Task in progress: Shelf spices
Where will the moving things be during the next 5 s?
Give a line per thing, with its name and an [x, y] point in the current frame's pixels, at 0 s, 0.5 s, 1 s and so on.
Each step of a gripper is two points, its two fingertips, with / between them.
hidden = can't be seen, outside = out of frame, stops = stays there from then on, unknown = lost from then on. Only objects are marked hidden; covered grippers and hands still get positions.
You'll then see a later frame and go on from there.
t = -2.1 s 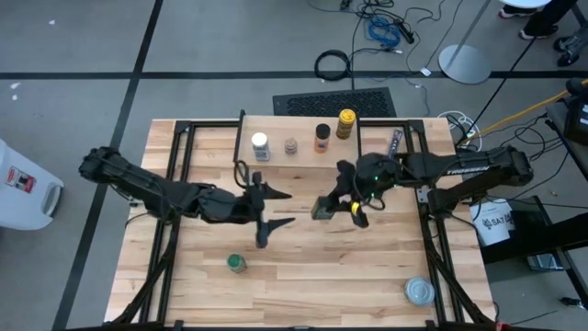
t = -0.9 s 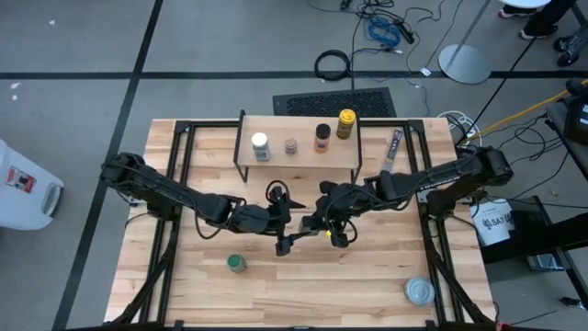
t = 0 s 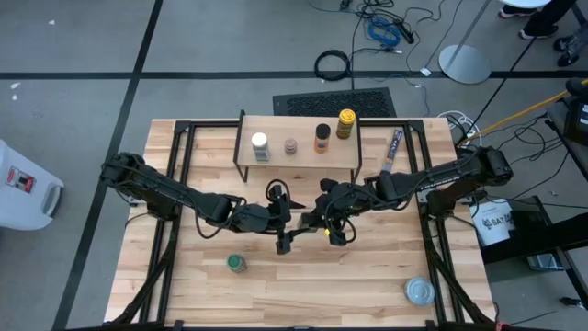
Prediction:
dark green spice tin: [306, 221] [306, 220] [306, 219] [306, 219] [304, 223] [301, 229] [284, 239] [263, 234] [244, 235] [239, 235] [237, 236]
robot's left gripper: [306, 207]/[310, 229] [308, 208]/[311, 226] [309, 210]/[312, 223] [310, 211]/[312, 221] [309, 211]/[311, 221] [299, 223]/[301, 233] [281, 234]/[284, 243] [259, 229]/[264, 238] [242, 231]/[246, 240] [235, 230]/[240, 239] [234, 231]/[238, 239]
robot's right gripper: [310, 225]/[309, 217] [309, 225]/[308, 216] [308, 224]/[308, 215] [308, 222]/[308, 214] [311, 229]/[310, 211] [327, 236]/[324, 215] [330, 242]/[326, 221] stops

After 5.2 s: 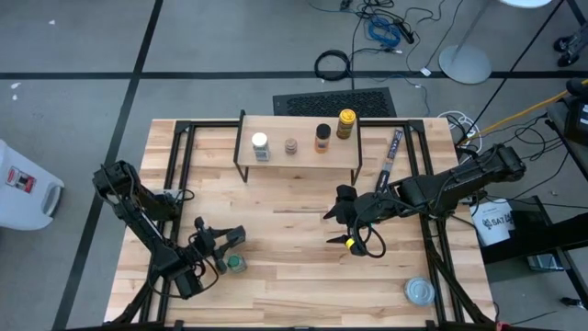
robot's left gripper: [234, 231]/[238, 239] [237, 232]/[241, 241] [236, 230]/[241, 241] [234, 228]/[240, 239] [237, 215]/[243, 228] [248, 169]/[258, 181] [270, 177]/[277, 189] stops
robot's right gripper: [327, 241]/[324, 219] [327, 241]/[323, 219] [327, 241]/[324, 219] [327, 241]/[324, 219] [328, 241]/[325, 219] [326, 232]/[324, 210] [319, 179]/[323, 158] [322, 137]/[326, 118] [318, 140]/[323, 119] [318, 143]/[322, 122] [317, 143]/[320, 125]

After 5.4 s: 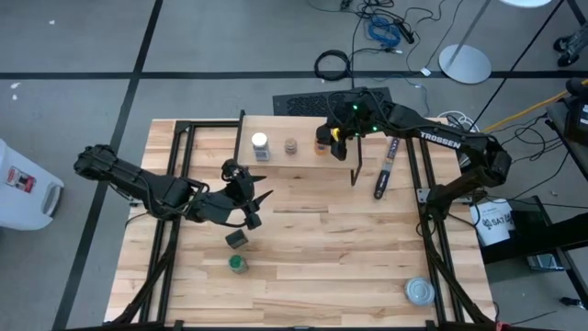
orange spice jar with black lid: [322, 141] [316, 154] [301, 202] [278, 233] [269, 236] [265, 236] stops
robot's left gripper: [267, 177]/[273, 190] [267, 177]/[273, 190] [257, 177]/[263, 191] [256, 178]/[262, 192] [256, 177]/[262, 192] [256, 177]/[262, 192] [256, 177]/[262, 192] [256, 177]/[262, 192] [256, 177]/[262, 192] [255, 179]/[261, 194] [252, 180]/[257, 195]
robot's right gripper: [318, 142]/[320, 130] [312, 157]/[314, 146] [300, 205]/[297, 192] [277, 236]/[273, 223] [266, 244]/[263, 231] [262, 244]/[258, 232] [261, 240]/[257, 228] [264, 241]/[259, 227] [263, 241]/[258, 225] [266, 238]/[261, 223] [282, 190]/[281, 172]

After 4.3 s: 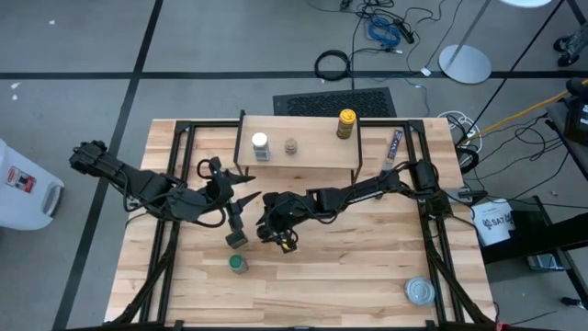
small clear pinkish spice jar: [290, 146] [290, 146] [290, 146] [290, 146] [290, 145] [290, 145] [290, 144] [290, 145] [291, 148] [292, 152] [294, 166]
robot's right gripper: [261, 240]/[256, 224] [272, 218]/[268, 202] [291, 157]/[293, 141] [289, 156]/[291, 138] [288, 154]/[290, 135] [290, 145]/[293, 127] [288, 150]/[291, 132] [288, 149]/[291, 134] [289, 146]/[291, 138] [289, 150]/[290, 141] [294, 167]/[294, 158]

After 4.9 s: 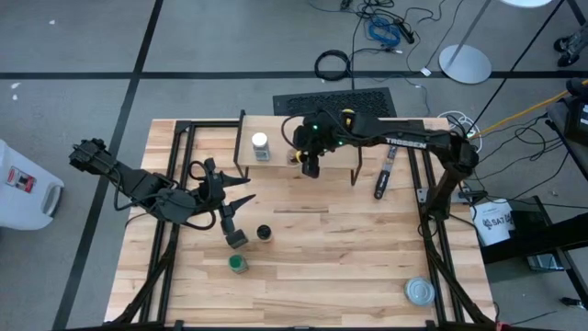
small clear pinkish spice jar: [293, 158] [296, 196] [291, 227] [282, 241] [274, 256] [265, 265] stops
robot's left gripper: [251, 180]/[256, 195] [251, 180]/[256, 195] [251, 180]/[256, 195] [251, 180]/[256, 195] [251, 179]/[256, 193] [251, 179]/[256, 194] [251, 179]/[256, 194] [251, 179]/[256, 194] [251, 179]/[256, 194] [250, 170]/[257, 183] [258, 141]/[266, 157]
robot's right gripper: [292, 161]/[294, 151] [295, 198]/[295, 188] [291, 233]/[290, 223] [289, 249]/[288, 239] [272, 261]/[270, 251] [265, 269]/[263, 258] [266, 267]/[264, 255] [267, 267]/[264, 253] [269, 264]/[266, 250] [293, 258]/[289, 243] [323, 236]/[321, 221]

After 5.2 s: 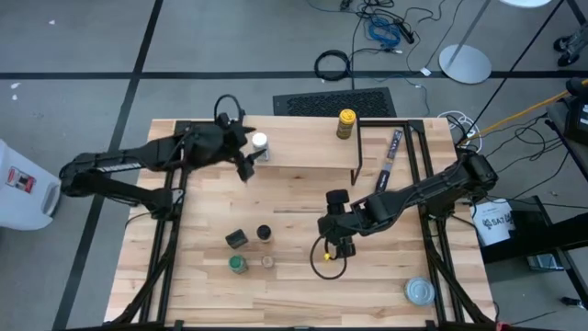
white-capped spice bottle: [261, 147] [261, 147] [261, 147] [260, 147] [260, 147] [266, 153] [281, 169] [300, 188] [316, 203] stops
robot's left gripper: [256, 128]/[265, 149] [255, 129]/[262, 151] [259, 127]/[266, 148] [263, 132]/[268, 150] [264, 135]/[267, 147] [268, 139]/[271, 152] [289, 164]/[289, 179] [314, 189]/[314, 203] [321, 193]/[321, 207] stops
robot's right gripper: [327, 233]/[325, 219] [323, 223]/[322, 209] [321, 227]/[319, 213] [321, 227]/[319, 213] [321, 227]/[319, 213] [331, 226]/[329, 210] [363, 220]/[363, 204] [343, 222]/[347, 201] [325, 216]/[333, 192] [315, 215]/[321, 191] [313, 213]/[317, 196]

